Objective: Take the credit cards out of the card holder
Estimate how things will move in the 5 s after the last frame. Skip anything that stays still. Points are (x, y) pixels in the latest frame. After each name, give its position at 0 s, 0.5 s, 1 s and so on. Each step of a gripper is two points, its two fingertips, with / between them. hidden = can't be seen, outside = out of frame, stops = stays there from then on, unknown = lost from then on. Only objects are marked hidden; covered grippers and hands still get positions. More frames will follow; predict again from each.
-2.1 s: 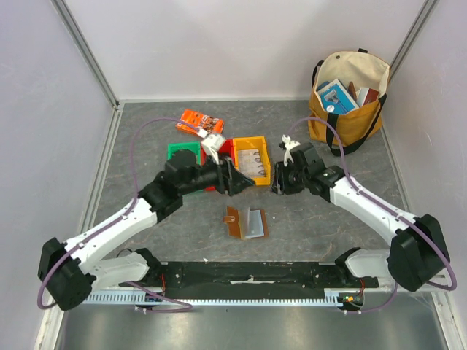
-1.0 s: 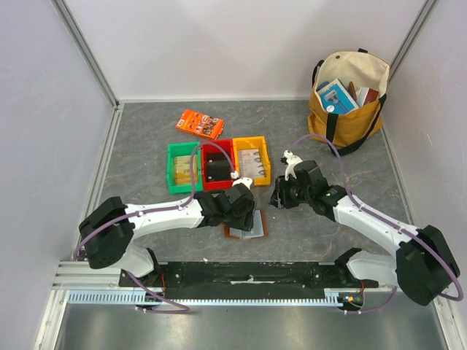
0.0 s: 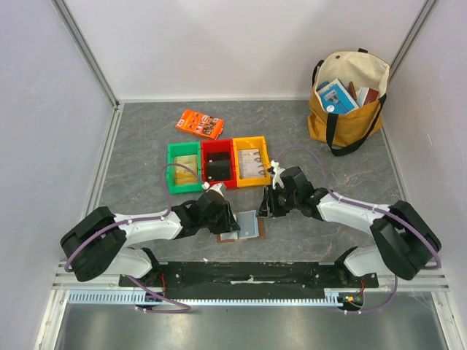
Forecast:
robot's left gripper: (234, 229)/(239, 228) (235, 229)/(239, 228) (235, 229)/(239, 228) (231, 230)/(238, 227) (221, 225)/(229, 222) (208, 229)/(215, 227) (212, 229)/(212, 229) (215, 229)/(215, 229) (218, 230)/(218, 230) stops
robot's right gripper: (256, 215)/(261, 214) (247, 211)/(254, 210) (245, 219)/(250, 219) (241, 220)/(245, 220) (237, 220)/(240, 219) (240, 221)/(245, 221) (241, 222)/(247, 222) (237, 222)/(241, 221) (229, 222)/(233, 221) (228, 225)/(236, 222) (219, 229)/(229, 225)

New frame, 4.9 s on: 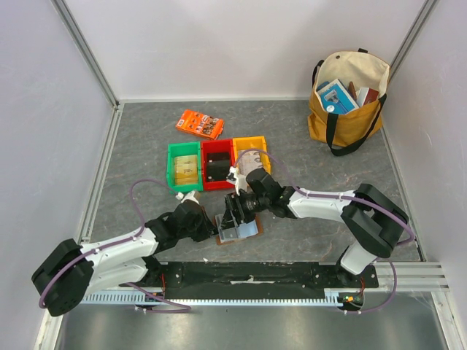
black credit card: (228, 228) (228, 228) (228, 227) (228, 227) (229, 227) (232, 227) (233, 227) (231, 228) hidden (241, 219) (242, 219)
robot's right gripper: (220, 229)/(229, 225) (228, 227)/(237, 223) (238, 223)/(244, 220) (239, 223)/(244, 221) (237, 225)/(242, 222) (226, 223)/(241, 214) (226, 229)/(243, 218) (224, 230)/(241, 218) (231, 223)/(247, 212) (253, 210)/(269, 201) (250, 204)/(259, 199)

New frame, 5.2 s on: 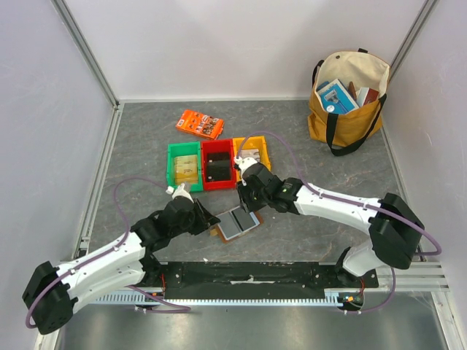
black credit card: (243, 219) (243, 218) (242, 218) (240, 219) (239, 219) (239, 220) (238, 221) (236, 223) (232, 223) (227, 224) (221, 225)
robot's left gripper: (216, 221)/(218, 220) (228, 220)/(230, 219) (232, 222)/(236, 220) (231, 223)/(234, 221) (233, 223)/(233, 222) (234, 223)/(235, 223) (233, 225)/(233, 225) (229, 228)/(230, 227) (232, 226)/(232, 226) (225, 226)/(225, 226) (216, 227)/(216, 227)
robot's right gripper: (241, 205)/(247, 202) (248, 212)/(250, 211) (248, 214)/(248, 214) (247, 215)/(247, 215) (247, 215)/(247, 215) (247, 215)/(247, 215) (247, 215)/(247, 215) (246, 215)/(246, 215) (246, 215)/(246, 215) (246, 215)/(246, 215) (247, 216)/(250, 215)

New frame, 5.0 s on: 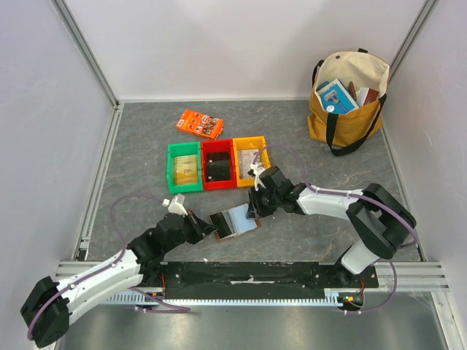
black credit card: (221, 225) (221, 203) (222, 179) (226, 170) (228, 176) (228, 175) (227, 174) (228, 171) (238, 166) (233, 165) (223, 162)
robot's left gripper: (216, 227)/(216, 227) (217, 210)/(217, 210) (216, 188)/(216, 188) (219, 177)/(219, 177) (224, 177)/(224, 177) (224, 179)/(224, 179) (223, 178)/(223, 178) (224, 179)/(224, 179) (198, 159)/(213, 168) (168, 152)/(189, 154) (151, 152)/(174, 150)
robot's right gripper: (248, 216)/(251, 215) (241, 201)/(255, 195) (238, 174)/(258, 174) (233, 159)/(249, 165) (228, 162)/(235, 166) (232, 160)/(244, 166) (230, 161)/(241, 168) (232, 167)/(232, 167) (246, 159)/(246, 159) (240, 160)/(240, 160) (222, 157)/(222, 157)

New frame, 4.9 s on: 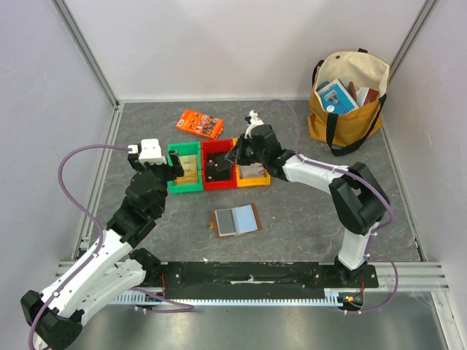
robot's left gripper: (151, 152)/(175, 150) (149, 152)/(173, 149) (151, 152)/(175, 150) (174, 158)/(194, 158) (202, 203)/(213, 201) (203, 225)/(213, 223) (210, 226)/(213, 225) stops
robot's right gripper: (227, 157)/(227, 157) (219, 166)/(219, 166) (220, 166)/(230, 166) (230, 171)/(245, 168) (228, 210)/(241, 204) (222, 231)/(238, 220) (218, 231)/(235, 219) (221, 230)/(237, 219) (226, 226)/(240, 215) stops

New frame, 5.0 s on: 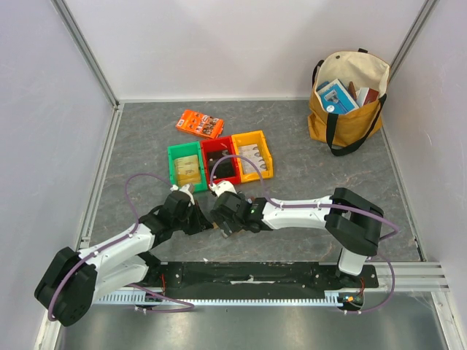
robot's left gripper: (211, 226)/(211, 226) (211, 228)/(211, 228) (211, 228)/(211, 228) (200, 218)/(208, 216) (208, 202)/(212, 200) (230, 208)/(230, 208) (218, 224)/(218, 224) stops
robot's right gripper: (225, 227)/(241, 215) (232, 214)/(248, 203) (225, 222)/(240, 211) (230, 217)/(244, 207) (239, 211)/(251, 205) (245, 214)/(253, 210) (245, 214)/(252, 211) (242, 212)/(248, 210) (242, 215)/(247, 213) (242, 214)/(248, 212) (228, 221)/(233, 219)

